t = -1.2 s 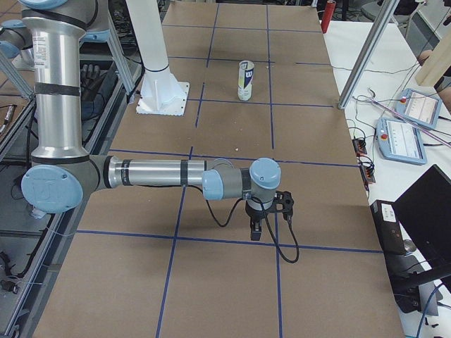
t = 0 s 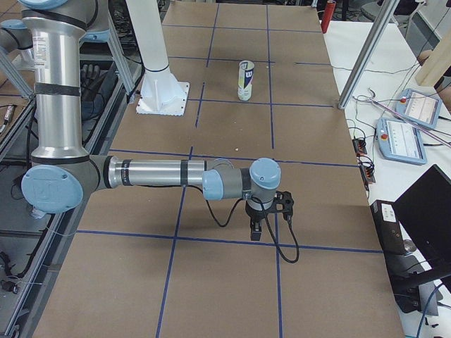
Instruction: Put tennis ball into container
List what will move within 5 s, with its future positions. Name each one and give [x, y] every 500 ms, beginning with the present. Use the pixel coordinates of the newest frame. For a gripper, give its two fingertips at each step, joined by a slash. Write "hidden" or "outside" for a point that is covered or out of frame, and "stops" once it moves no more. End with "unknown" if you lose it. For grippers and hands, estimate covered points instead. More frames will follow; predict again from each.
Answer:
robot's left gripper: outside [257, 8]/[259, 13] [256, 30]/[257, 37] [253, 48]/[253, 56] [250, 56]/[250, 64] [248, 61]/[247, 69] [247, 64]/[247, 72] [247, 64]/[247, 69] [253, 35]/[253, 40] [253, 17]/[253, 22] [246, 33]/[248, 38]

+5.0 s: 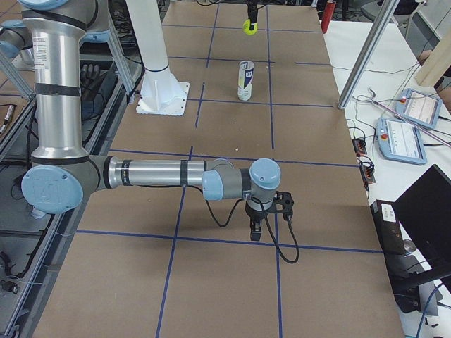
yellow tennis ball: [250, 27] [248, 44] [247, 56] [247, 58] [247, 63] [247, 67] stops
robot's left gripper: [247, 31]/[248, 37] [244, 49]/[246, 54] [246, 55]/[247, 60] [246, 56]/[248, 62] [245, 51]/[246, 58] [246, 43]/[247, 50] [266, 20]/[265, 27] outside/[259, 5] outside/[252, 2] stops

